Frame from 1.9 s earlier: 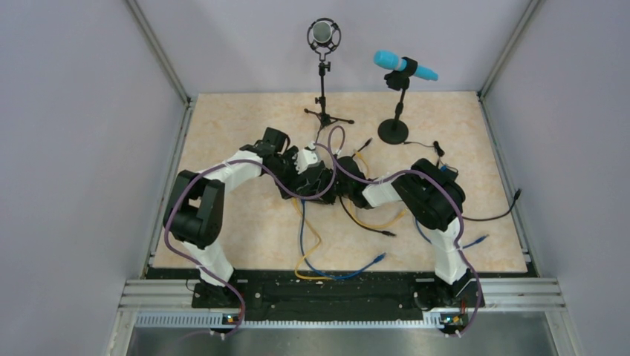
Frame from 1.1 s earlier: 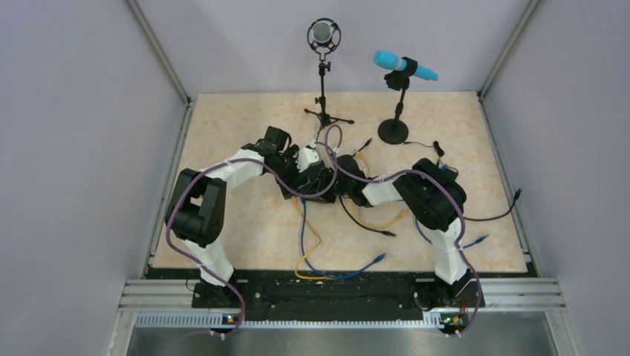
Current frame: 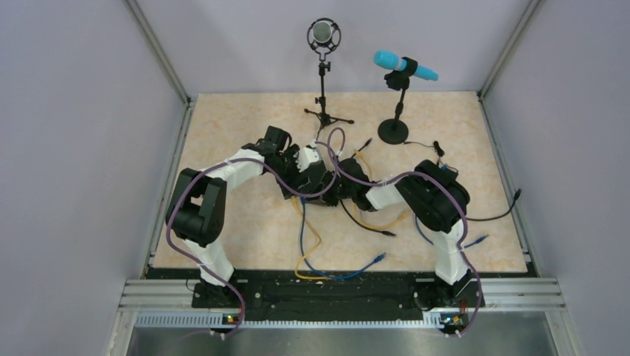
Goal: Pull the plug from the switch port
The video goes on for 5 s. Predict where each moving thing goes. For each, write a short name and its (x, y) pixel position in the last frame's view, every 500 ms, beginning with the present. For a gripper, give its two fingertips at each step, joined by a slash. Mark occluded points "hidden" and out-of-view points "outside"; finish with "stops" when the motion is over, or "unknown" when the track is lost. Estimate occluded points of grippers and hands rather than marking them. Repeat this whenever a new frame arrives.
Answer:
blue ethernet cable: (325, 258) (325, 258) (326, 259) (326, 259) (325, 259) (325, 259) (323, 258) (313, 250) (278, 226) (272, 189) (339, 178)
robot's left gripper: (291, 173)/(299, 194) (291, 173)/(299, 194) (290, 172)/(298, 193) (290, 172)/(298, 193) (290, 172)/(298, 193) (290, 171)/(298, 192) (290, 170)/(300, 191) (246, 150)/(270, 161) (207, 161)/(239, 159) (192, 176)/(223, 167) (194, 177)/(225, 168)
robot's right gripper: (305, 201)/(305, 201) (301, 197)/(306, 201) (300, 197)/(304, 200) (302, 199)/(303, 199) (302, 199)/(303, 199) (304, 203)/(304, 203) (303, 200)/(303, 200) (288, 190)/(288, 190) (264, 165)/(265, 165) (242, 132)/(242, 132) (327, 102)/(328, 102)

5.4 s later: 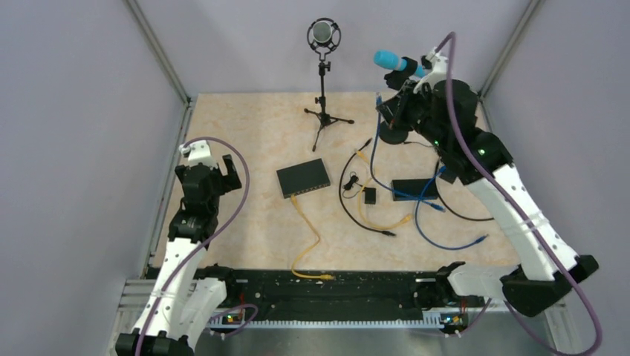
blue ethernet cable: (389, 169) (376, 208) (368, 203) (359, 199) stops
robot's left gripper: (201, 177)/(232, 169) (210, 176)/(239, 171) (216, 178)/(245, 174) (224, 176)/(252, 174) (228, 172)/(256, 173) (223, 173)/(251, 173) (223, 173)/(251, 173) (227, 172)/(255, 174) (252, 176)/(277, 185) (264, 184)/(286, 196) (269, 180)/(288, 196)
robot's right gripper: (379, 106)/(380, 106) (352, 149)/(353, 149) (342, 127)/(350, 128) (342, 139)/(353, 141) (297, 188)/(307, 189) (293, 196)/(301, 197) (289, 201)/(297, 202) (290, 200)/(294, 200) (290, 203)/(291, 203) (294, 209)/(295, 209) (291, 207)/(297, 209)

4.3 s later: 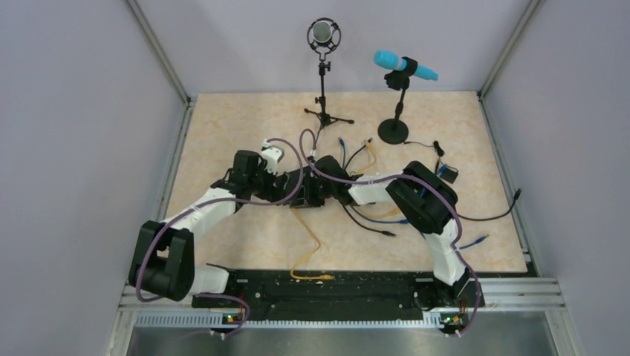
robot's left gripper: (263, 183)/(285, 194) (268, 184)/(288, 198) (273, 180)/(287, 200) (278, 184)/(289, 205) stops

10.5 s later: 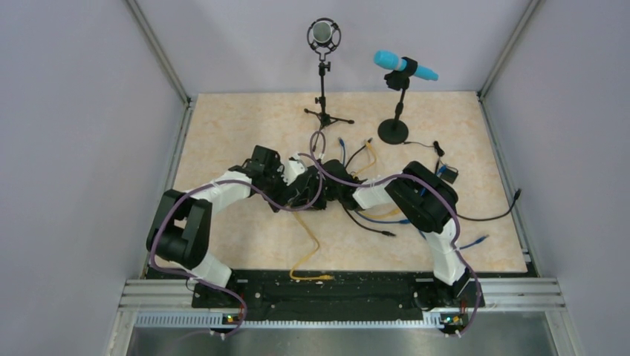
black network switch: (295, 192) (295, 192) (295, 192) (296, 192) (296, 192) (296, 192) (297, 192) (301, 191) (309, 188) stops
robot's left gripper: (272, 185)/(285, 205) (272, 185)/(285, 206) (271, 186)/(285, 206) (271, 187)/(286, 207) (272, 187)/(286, 207) (271, 188)/(286, 207) (272, 189)/(287, 208) (272, 184)/(288, 203) (263, 178)/(281, 196) (209, 164)/(237, 167) (226, 164)/(252, 170)
robot's right gripper: (293, 208)/(294, 208) (294, 208)/(294, 209) (294, 209)/(294, 209) (295, 209)/(295, 209) (295, 210)/(295, 210) (295, 210)/(295, 210) (296, 212)/(296, 212) (299, 237)/(299, 237) (297, 208)/(310, 213) (282, 206)/(297, 208) (298, 204)/(299, 204)

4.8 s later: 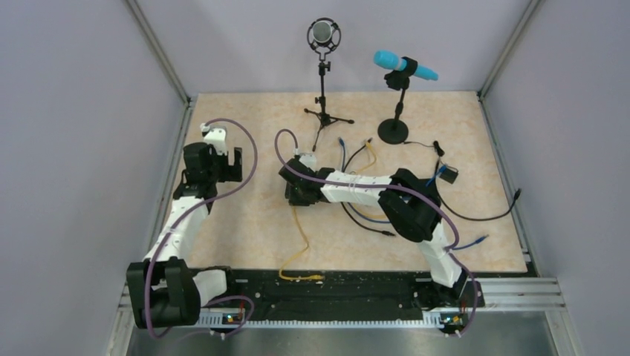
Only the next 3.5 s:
yellow ethernet cable: (298, 251) (320, 257) (321, 257) (321, 258) (320, 259) (320, 259) (328, 269) (353, 215)
robot's left gripper: (211, 164)/(239, 166) (264, 172)/(282, 187) (289, 190)/(302, 210) (291, 185)/(303, 206) (290, 191)/(301, 213) (291, 188)/(301, 207) (282, 182)/(295, 201) (266, 165)/(288, 182)
robot's right gripper: (294, 202)/(296, 202) (309, 215)/(309, 215) (307, 216)/(307, 215) (307, 215)/(308, 215) (305, 215)/(305, 215) (306, 214)/(307, 214) (316, 230)/(317, 230) (356, 154)/(357, 154)

